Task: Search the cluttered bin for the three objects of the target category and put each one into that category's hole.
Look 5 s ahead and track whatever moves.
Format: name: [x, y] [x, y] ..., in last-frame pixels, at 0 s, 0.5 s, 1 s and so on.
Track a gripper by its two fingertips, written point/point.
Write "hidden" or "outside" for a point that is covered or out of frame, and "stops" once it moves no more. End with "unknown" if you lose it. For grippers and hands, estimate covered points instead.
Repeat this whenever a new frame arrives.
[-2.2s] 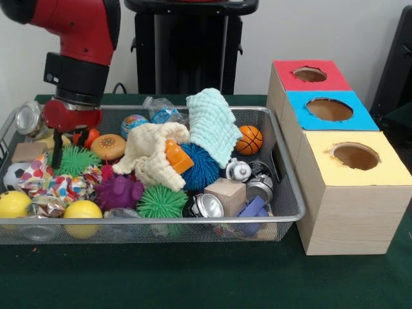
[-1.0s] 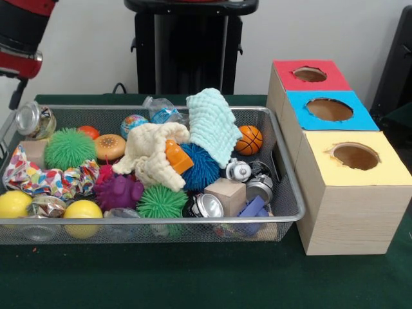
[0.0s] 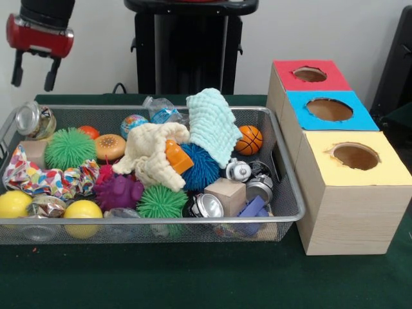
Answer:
gripper: [39, 91]/[15, 88] [74, 86]/[51, 84] [101, 99]/[80, 97] [94, 103]/[73, 102] [80, 107]/[57, 106] [76, 103]/[52, 101] [74, 108]/[50, 106] [73, 116]/[50, 115] [75, 120]/[54, 120] [73, 127]/[51, 127] [63, 135]/[42, 136]

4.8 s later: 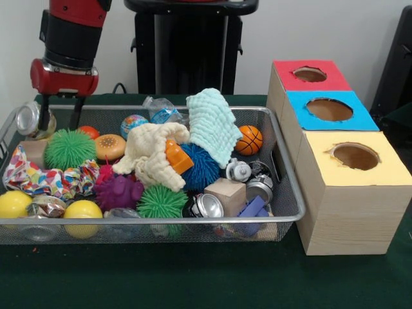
gripper: [66, 132]/[45, 132] [61, 138]/[40, 139] [68, 138]/[48, 140] [62, 128]/[42, 128] [57, 111]/[37, 111] [63, 113]/[45, 114] [77, 121]/[62, 124] [83, 125]/[69, 128] [71, 127]/[57, 130] [56, 129]/[44, 132] [54, 131]/[42, 136]

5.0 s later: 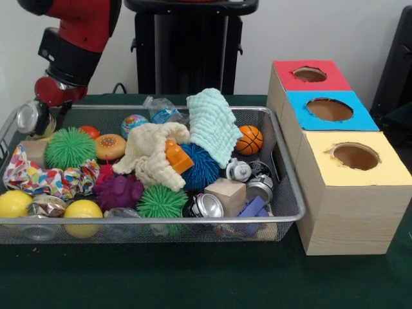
yellow plush toy: [51, 142] [51, 142] [52, 142] [53, 144] [58, 145] [66, 145] hidden [87, 143] hidden hidden hidden
green spiky ball: [70, 150] [70, 150] [70, 150] [72, 150] [74, 152] [75, 152] [79, 154] stops
crushed gold and silver can: [35, 120] [36, 120] [37, 121] [38, 122] [40, 125] [36, 132] stops
red ball: [87, 137] [87, 137] [87, 137] [87, 137] [93, 137] [102, 137] [113, 138] [115, 138] [109, 137] stops
toy hamburger: [109, 147] [109, 147] [109, 147] [109, 147] [111, 149] [114, 151] [117, 154] stops
gripper: [54, 131]/[42, 135] [51, 133]/[40, 137] [50, 135]/[35, 138] [52, 139]/[33, 140] [67, 139]/[48, 140] [84, 138]/[66, 140] [98, 140]/[84, 143] [99, 139]/[84, 140] [84, 136]/[68, 136] [71, 135]/[56, 134] [73, 136]/[62, 138]

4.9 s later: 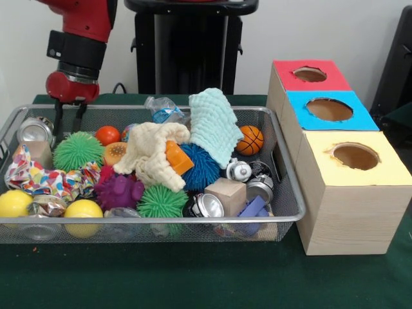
yellow plush toy: hidden hidden hidden hidden [80, 143] hidden hidden [85, 127] [97, 129] [106, 134] [107, 136]
gripper: [72, 135]/[60, 136] [74, 137]/[65, 140] [72, 137]/[63, 141] [73, 137]/[64, 141] [83, 137]/[73, 142] [90, 139]/[82, 143] [79, 141]/[79, 141] [87, 135]/[87, 135] [102, 112]/[102, 112] [98, 103]/[98, 103] [92, 91]/[92, 91]

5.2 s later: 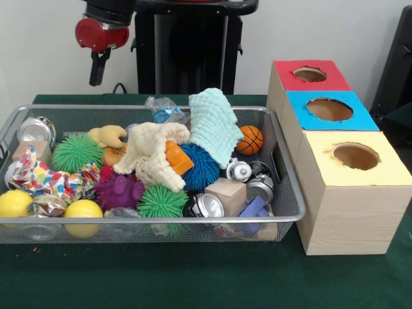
gripper: [98, 83]/[98, 83] [104, 76]/[93, 79] [96, 74]/[84, 76] [94, 79]/[79, 80] [98, 82]/[83, 83] [103, 87]/[88, 88] [106, 101]/[90, 102] [109, 110]/[93, 112] [111, 111]/[96, 113] [108, 117]/[91, 119] [106, 126]/[89, 128]

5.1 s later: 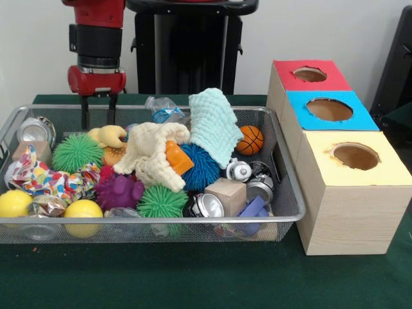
yellow plush toy: [107, 136] [108, 136] [110, 137] [116, 137] [129, 136] [117, 136] stops
red ball: [111, 140] hidden hidden hidden [98, 140] [94, 139] stops
gripper: [106, 127]/[89, 130] [109, 131]/[92, 133] [112, 133]/[94, 135] [123, 125]/[106, 127] [136, 121]/[120, 123] [135, 120]/[119, 122] [121, 116]/[103, 117] [114, 113]/[95, 113] [114, 113]/[96, 113] [115, 113]/[97, 113] [116, 116]/[99, 116]

